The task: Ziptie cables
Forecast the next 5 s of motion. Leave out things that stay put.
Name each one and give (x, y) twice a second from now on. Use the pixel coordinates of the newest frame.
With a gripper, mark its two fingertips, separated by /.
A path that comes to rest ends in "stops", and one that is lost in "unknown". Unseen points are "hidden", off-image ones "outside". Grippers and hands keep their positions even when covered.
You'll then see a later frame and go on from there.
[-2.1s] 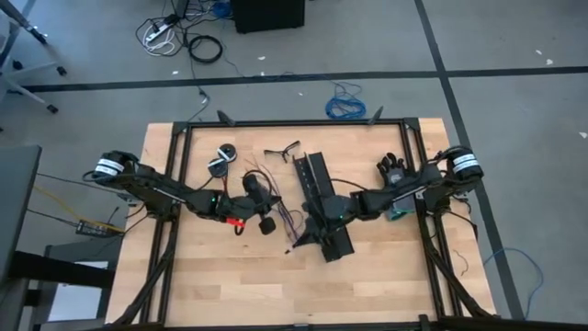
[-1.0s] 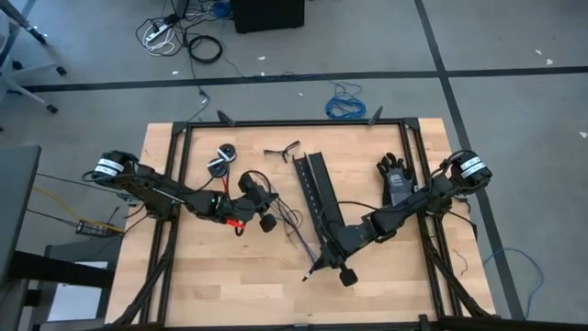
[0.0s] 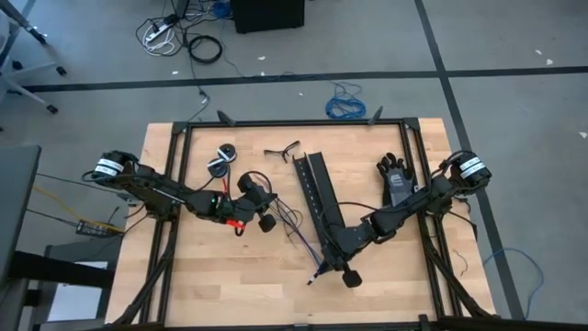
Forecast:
robot's right gripper: (319, 275)/(319, 275) (317, 272)/(314, 267) (312, 265)/(306, 252) (295, 219)/(293, 208) (288, 205)/(287, 196) (285, 196)/(286, 189) (284, 194)/(285, 187) (284, 192)/(285, 185) (283, 195)/(283, 189) stops

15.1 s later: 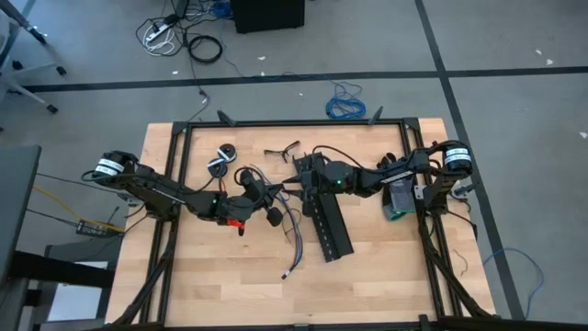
robot's left gripper: (283, 185)/(283, 185) (283, 185)/(283, 185) (282, 185)/(282, 185) (283, 187)/(283, 187) (284, 186)/(284, 186) (284, 186)/(284, 186) (285, 186)/(285, 186) (284, 183)/(284, 183) (280, 183)/(280, 183) (272, 177)/(272, 177) (270, 174)/(270, 174)
robot's right gripper: (281, 191)/(282, 183) (279, 191)/(279, 185) (278, 191)/(279, 185) (278, 192)/(279, 183) (279, 190)/(279, 184) (279, 187)/(279, 186) (280, 188)/(280, 188) (282, 190)/(282, 189) (283, 196)/(283, 195) stops

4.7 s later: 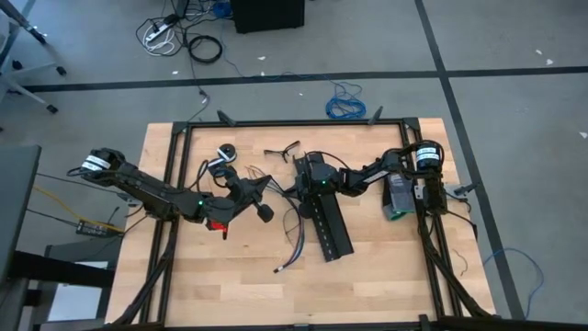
black zip tie: (277, 185) (275, 184) (273, 182) (273, 182) (271, 183) (260, 176) (262, 182) (265, 198) (264, 207) stops
robot's left gripper: (271, 176)/(271, 176) (267, 173)/(267, 173) (264, 170)/(264, 170) (263, 171)/(263, 171) (268, 177)/(270, 180) (255, 177)/(260, 183) (262, 206)/(265, 212) (272, 229)/(274, 235) (279, 246)/(281, 252) stops
robot's right gripper: (282, 195)/(282, 194) (283, 198)/(283, 197) (283, 198)/(283, 197) (283, 198)/(283, 198) (284, 199)/(284, 198) (281, 191)/(281, 190) (279, 181)/(279, 180) (277, 189)/(278, 180) (289, 190)/(287, 180) (310, 182)/(310, 169) (313, 183)/(312, 168)

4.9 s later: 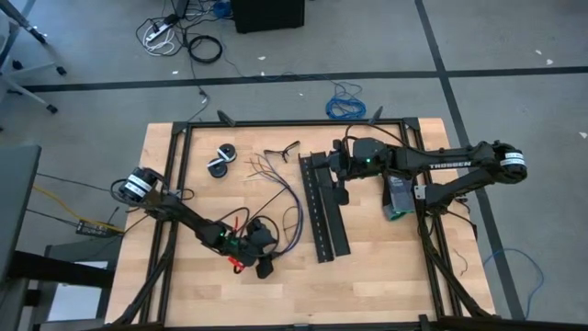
multicolored wire bundle: (292, 194) (292, 194) (289, 194) (283, 192) (276, 187) (272, 186) (271, 187) (273, 188) (277, 190) (279, 193) (280, 197)
thin curled black tie: (290, 219) (290, 219) (286, 222) (287, 222) (288, 222) (288, 222) (288, 222) (292, 217) (302, 206) (300, 198) (296, 190)
robot's left gripper: (279, 242)/(282, 254) (281, 248)/(283, 256) (276, 252)/(276, 253) (265, 219)/(265, 219) (246, 189)/(246, 189) (236, 186)/(236, 186) (237, 189)/(237, 189) (241, 191)/(241, 191) (245, 197)/(245, 197) (259, 245)/(259, 247) (271, 217)/(274, 230)
robot's right gripper: (313, 183)/(312, 168) (313, 183)/(312, 168) (313, 183)/(312, 168) (316, 216)/(311, 204) (302, 240)/(297, 228) (292, 237)/(288, 227) (293, 231)/(290, 221) (293, 226)/(293, 226) (298, 213)/(298, 213) (305, 209)/(305, 209) (300, 193)/(300, 193)

